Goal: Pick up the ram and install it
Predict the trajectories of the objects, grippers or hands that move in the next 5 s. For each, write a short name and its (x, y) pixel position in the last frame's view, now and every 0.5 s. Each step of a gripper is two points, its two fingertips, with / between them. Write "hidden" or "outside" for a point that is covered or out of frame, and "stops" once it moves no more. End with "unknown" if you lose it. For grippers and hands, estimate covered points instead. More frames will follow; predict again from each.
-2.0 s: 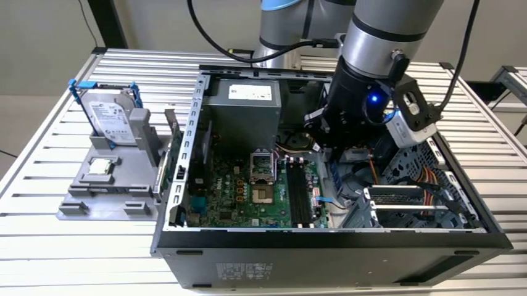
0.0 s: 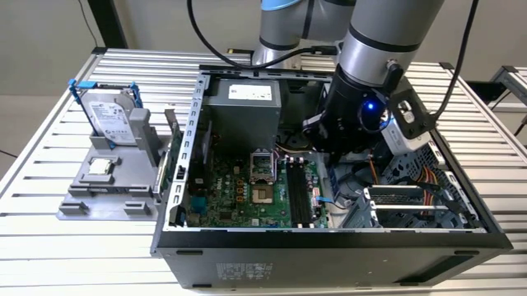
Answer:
RAM stick: (330, 172) (329, 174) (328, 175) (326, 177) (324, 178) (322, 178) (320, 179) stops
gripper: (330, 164)/(330, 164) (328, 166)/(328, 166) (327, 168)/(327, 168) (326, 170)/(326, 170) (324, 171)/(324, 171) (323, 173)/(323, 173) (321, 175)/(321, 175) stops

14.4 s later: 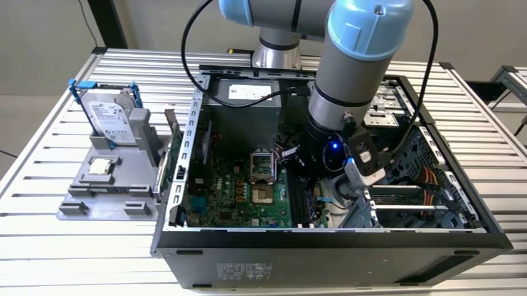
gripper: (309, 187)/(309, 187) (309, 187)/(309, 187) (308, 187)/(308, 187) (308, 188)/(308, 188) (328, 186)/(290, 185) (332, 185)/(287, 184) (332, 185)/(287, 184) (333, 183)/(287, 182) (335, 178)/(288, 177) (336, 175)/(289, 174) (311, 179)/(311, 179)

